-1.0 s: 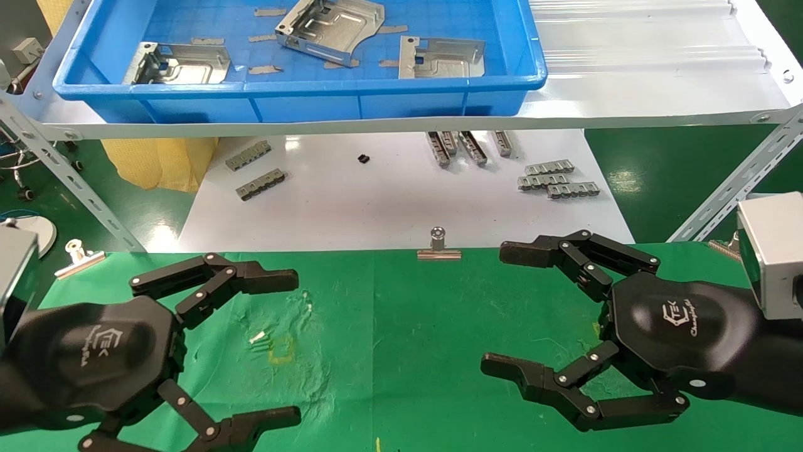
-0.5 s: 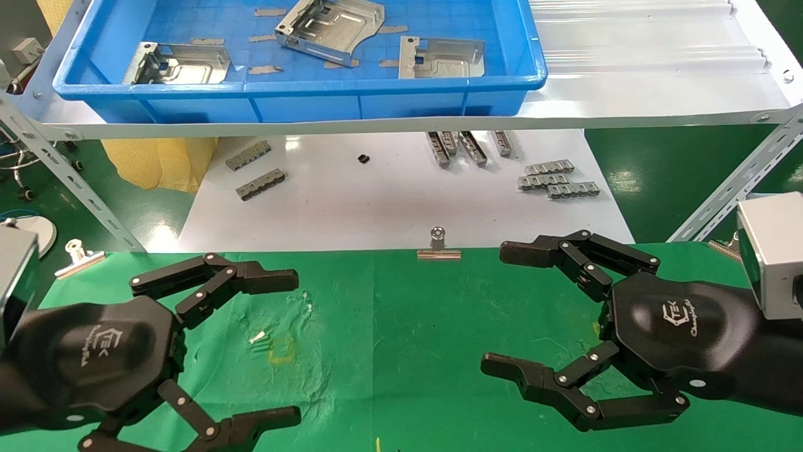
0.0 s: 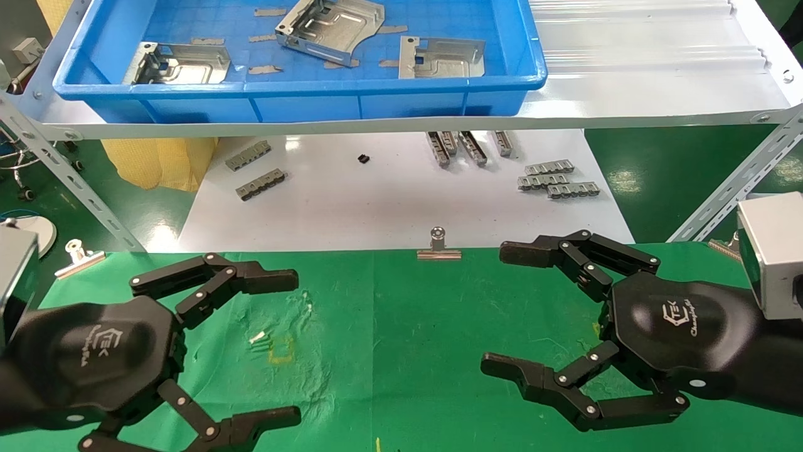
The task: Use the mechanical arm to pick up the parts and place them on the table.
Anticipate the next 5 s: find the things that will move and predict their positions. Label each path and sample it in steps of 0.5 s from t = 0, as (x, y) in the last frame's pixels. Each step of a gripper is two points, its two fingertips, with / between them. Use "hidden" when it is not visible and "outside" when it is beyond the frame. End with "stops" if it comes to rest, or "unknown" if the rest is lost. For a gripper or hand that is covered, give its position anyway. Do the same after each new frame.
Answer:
robot's left gripper: (295, 401)/(294, 291) (295, 401)/(294, 291) (295, 401)/(294, 291) (295, 401)/(294, 291) (295, 401)/(294, 291) (296, 377)/(292, 271) (313, 118)/(284, 51) (320, 1)/outside (321, 17)/outside (317, 23)/(283, 2) (309, 13)/(294, 4)
robot's right gripper: (528, 349)/(535, 263) (528, 349)/(535, 263) (528, 349)/(535, 263) (528, 348)/(534, 264) (522, 339)/(528, 268) (513, 319)/(517, 281) (511, 304)/(512, 294) stops

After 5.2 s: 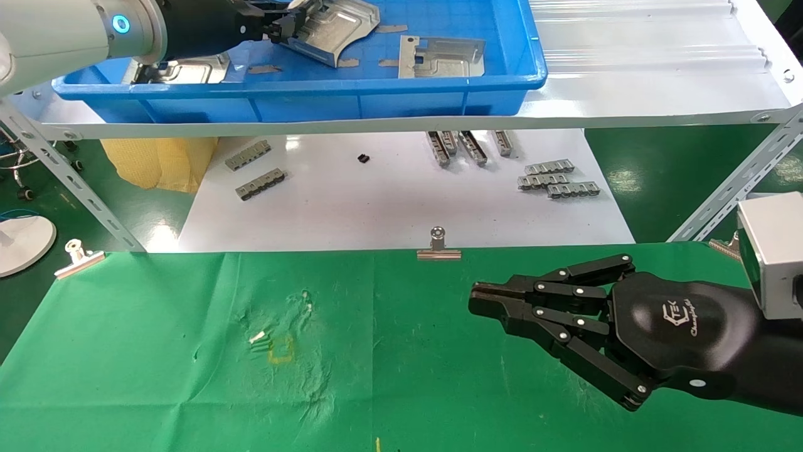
silver sheet-metal bracket: (326, 28) (337, 14) (342, 75) (302, 217) (275, 340) (276, 348) (277, 355) stops
robot's left gripper: (307, 1)/outside outside (325, 32)/(321, 22) (293, 188)/(292, 176) (285, 309)/(286, 300) (277, 324)/(278, 315) (283, 322)/(284, 307) (292, 317)/(287, 284) (294, 324)/(286, 272) (303, 321)/(292, 260) (304, 325)/(293, 255)
robot's right gripper: (511, 302)/(512, 296) (512, 312)/(514, 287) (518, 333)/(524, 272) (527, 347)/(533, 264) stops

